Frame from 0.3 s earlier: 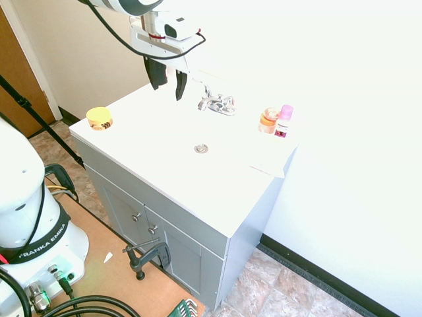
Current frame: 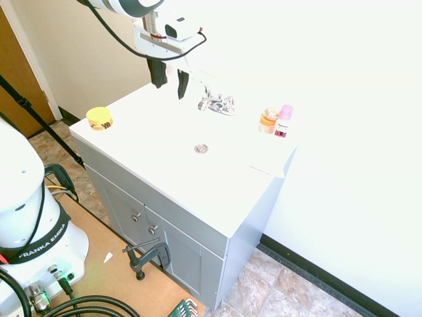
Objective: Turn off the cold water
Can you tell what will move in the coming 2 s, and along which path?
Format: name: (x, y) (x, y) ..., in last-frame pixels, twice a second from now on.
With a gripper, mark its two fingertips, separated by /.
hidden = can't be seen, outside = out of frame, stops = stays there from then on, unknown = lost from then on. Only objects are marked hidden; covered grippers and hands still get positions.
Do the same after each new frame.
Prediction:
gripper: (183, 91)/(163, 78) (216, 87)/(199, 75) (236, 90)/(220, 80) (242, 101)/(226, 90) (245, 106)/(229, 95)

